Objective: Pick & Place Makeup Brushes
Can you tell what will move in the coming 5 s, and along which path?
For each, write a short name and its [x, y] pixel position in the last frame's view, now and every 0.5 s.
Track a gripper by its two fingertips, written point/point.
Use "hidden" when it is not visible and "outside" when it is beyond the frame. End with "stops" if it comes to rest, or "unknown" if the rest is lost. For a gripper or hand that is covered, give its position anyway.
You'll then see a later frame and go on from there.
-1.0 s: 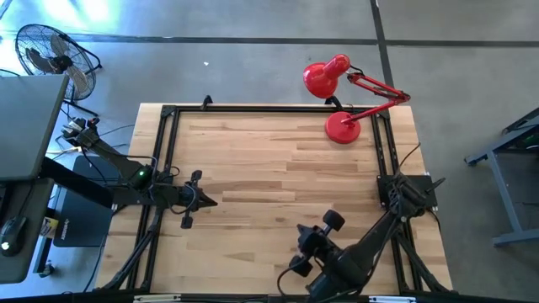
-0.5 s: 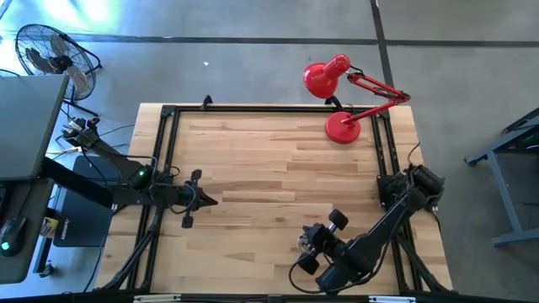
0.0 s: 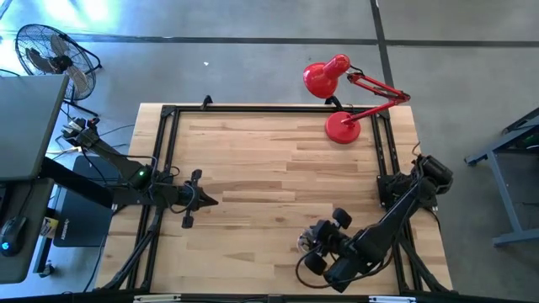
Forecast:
robot's left gripper: [218, 203]/[218, 203] [220, 198]/[220, 198] [220, 196]/[220, 196] [220, 195]/[220, 195] [220, 190]/[220, 190] [220, 190]/[220, 191] [220, 191]/[220, 191] [221, 193]/[221, 193] [231, 186]/[231, 186] [217, 174]/[217, 174] [211, 180]/[211, 180]
robot's right gripper: [307, 233]/[311, 227] [314, 220]/[316, 215] [292, 196]/[292, 195] [304, 181]/[304, 181] [327, 178]/[327, 177] [337, 183]/[337, 183] stops

